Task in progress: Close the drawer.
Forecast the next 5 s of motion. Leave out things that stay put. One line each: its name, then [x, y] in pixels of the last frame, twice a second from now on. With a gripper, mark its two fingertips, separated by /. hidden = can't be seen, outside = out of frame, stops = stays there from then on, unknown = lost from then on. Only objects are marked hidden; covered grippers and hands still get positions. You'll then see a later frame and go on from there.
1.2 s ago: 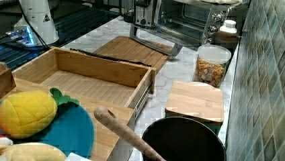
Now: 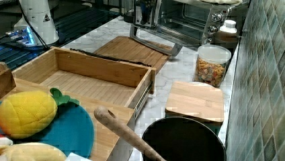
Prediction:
wooden drawer with black handle: [88, 82] [88, 82] [88, 82] [87, 83] [86, 84] [82, 88] [69, 103] [56, 118] [53, 121] stops
black robot gripper: [143, 24]/[146, 24] [133, 34]/[136, 34] [126, 44]/[129, 44] [121, 51]/[124, 52] [116, 57]/[119, 58] [110, 64]/[113, 65] [98, 79]/[101, 80] [85, 94]/[89, 94] [83, 97]/[87, 97] stops

